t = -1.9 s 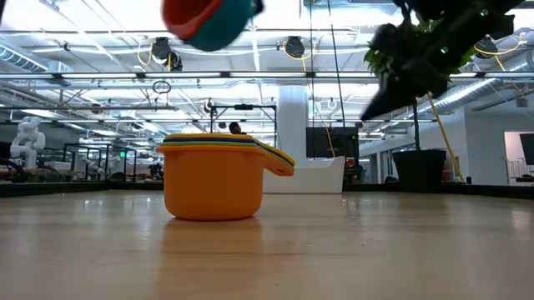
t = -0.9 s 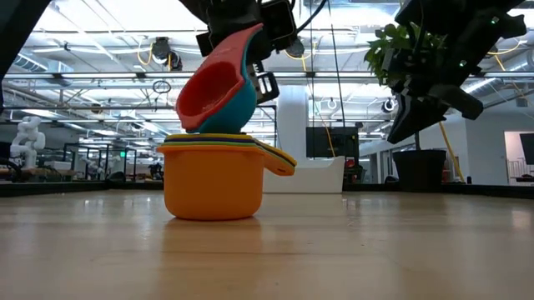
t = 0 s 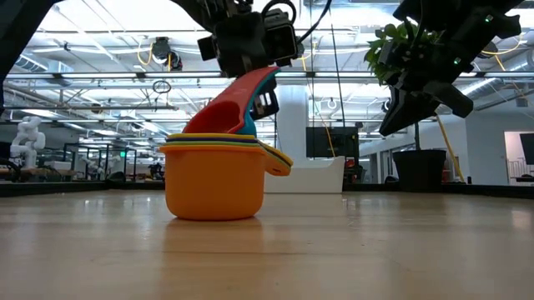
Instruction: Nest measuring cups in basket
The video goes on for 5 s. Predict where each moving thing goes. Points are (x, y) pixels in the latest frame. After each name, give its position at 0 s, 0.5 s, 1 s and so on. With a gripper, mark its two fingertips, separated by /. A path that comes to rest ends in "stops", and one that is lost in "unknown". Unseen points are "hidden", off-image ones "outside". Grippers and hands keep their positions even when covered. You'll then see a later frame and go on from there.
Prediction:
red measuring cup: (227, 109) (234, 113) (227, 110) (227, 110) (227, 110) (226, 109) (226, 107) (232, 96) (240, 87) (245, 89) (248, 96)
teal measuring cup: (234, 118) (239, 122) (233, 118) (233, 118) (233, 118) (232, 117) (232, 114) (239, 105) (247, 97) (251, 100) (251, 108)
orange measuring cup stack with green, purple and yellow rims: (220, 175) (224, 172) (220, 176) (220, 176) (220, 176) (220, 176) (220, 176) (234, 176) (248, 176) stops
robot's left gripper: (264, 83)/(257, 56) (281, 97)/(276, 75) (265, 72)/(264, 49) (248, 63)/(251, 40) (238, 84)/(236, 45) (253, 90)/(248, 39) (257, 72)/(256, 57) (266, 40)/(265, 37) (263, 32)/(263, 30) (290, 39)/(290, 37) (295, 57)/(294, 51)

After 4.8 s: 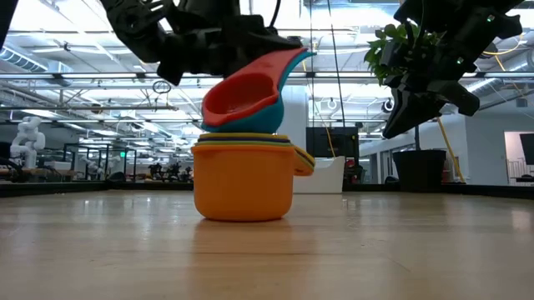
red measuring cup: (249, 90) (247, 106) (258, 144) (258, 144) (258, 144) (258, 144) (258, 147) (259, 149) (263, 152) (268, 153) (268, 153)
teal measuring cup: (253, 102) (249, 118) (257, 152) (257, 152) (257, 152) (257, 152) (257, 154) (258, 156) (262, 159) (267, 159) (267, 159)
orange measuring cup stack with green, purple and yellow rims: (247, 176) (248, 176) (249, 176) (249, 176) (249, 176) (249, 176) (251, 176) (254, 176) (259, 176) stops
robot's left gripper: (295, 54)/(295, 50) (295, 92)/(296, 66) (297, 107)/(298, 73) (279, 102)/(280, 75) (220, 100)/(215, 78) outside (252, 138)/(229, 97) (229, 201)/(215, 195) (214, 200)/(209, 206) (189, 152)/(189, 154) (190, 129)/(198, 133)
robot's right gripper: (388, 136)/(387, 135) (389, 136)/(388, 136) (388, 136)/(388, 135) (379, 126)/(378, 126) (380, 93)/(369, 99) (339, 151)/(337, 152) (316, 166)/(315, 166) (319, 173)/(318, 173) (331, 187)/(330, 187) (372, 167)/(371, 168) (376, 152)/(375, 152)

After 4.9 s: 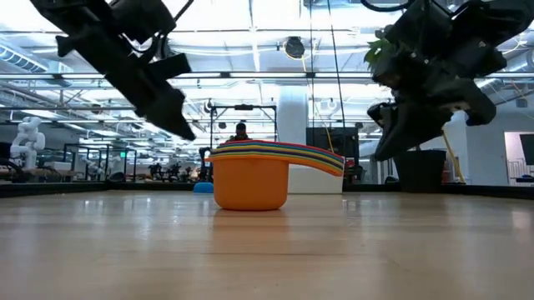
small blue measuring cup: (210, 187) (210, 187) (210, 187) (210, 187) (210, 187) (210, 187) (209, 187) (209, 187) (208, 186) (206, 182) (201, 170)
robot's left gripper: (189, 133)/(195, 138) (207, 117)/(214, 117) (216, 149)/(222, 153) (222, 167)/(228, 172) (220, 171)/(229, 176) (227, 170)/(237, 175) (231, 180)/(242, 186) (235, 185)/(246, 193) (231, 185)/(241, 193) (229, 189)/(230, 190) (230, 163)/(230, 163)
robot's right gripper: (378, 159)/(377, 158) (369, 151)/(368, 151) (364, 150)/(363, 149) (365, 150)/(364, 150) (360, 145)/(359, 145) (357, 143)/(356, 142) (356, 141)/(355, 141) (360, 145)/(359, 145) (367, 157)/(367, 157) (365, 154)/(365, 154) (357, 145)/(356, 145)

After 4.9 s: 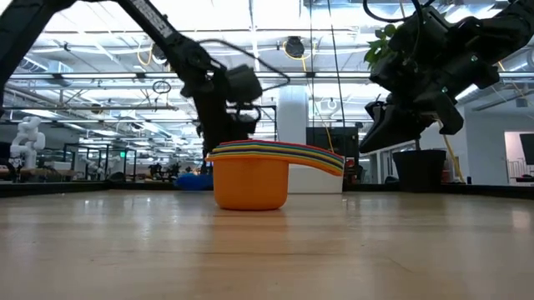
small blue measuring cup: (197, 181) (216, 127) (231, 73) (220, 27) (227, 8) (258, 5) (290, 2) (307, 5) (314, 11) (320, 15) (321, 12)
robot's left gripper: (229, 172)/(229, 173) (245, 108)/(245, 108) (258, 41)/(258, 41) outside outside outside outside outside outside outside outside
robot's right gripper: (361, 150)/(361, 150) (332, 108)/(332, 109) (333, 29)/(333, 30) outside outside outside outside outside outside outside outside

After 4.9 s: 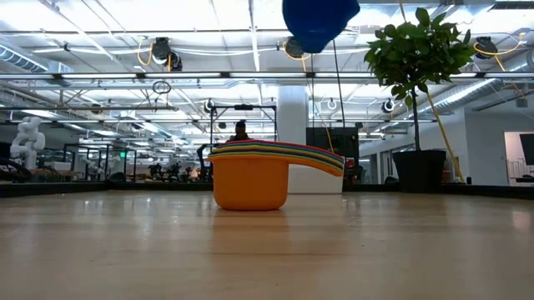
small blue measuring cup: (319, 10) (330, 20) (353, 15) (355, 11) (339, 10) hidden hidden hidden hidden hidden hidden
robot's left gripper: outside outside outside (257, 35)/(262, 32) (256, 74)/(262, 72) (286, 9)/outside outside outside outside outside outside

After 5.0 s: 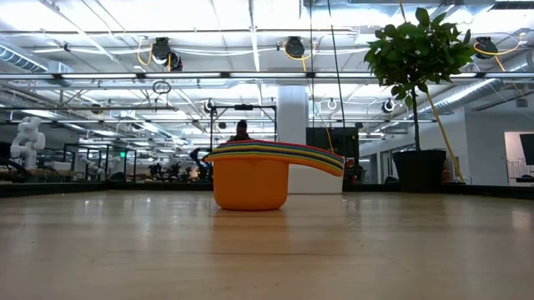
small blue measuring cup: hidden hidden hidden hidden hidden hidden (252, 1) (287, 40) (276, 63) (268, 97) (268, 106)
robot's right gripper: outside outside outside outside outside outside outside (342, 1)/(342, 1) (326, 54)/(326, 54) (317, 90)/(317, 90) (318, 92)/(318, 93)

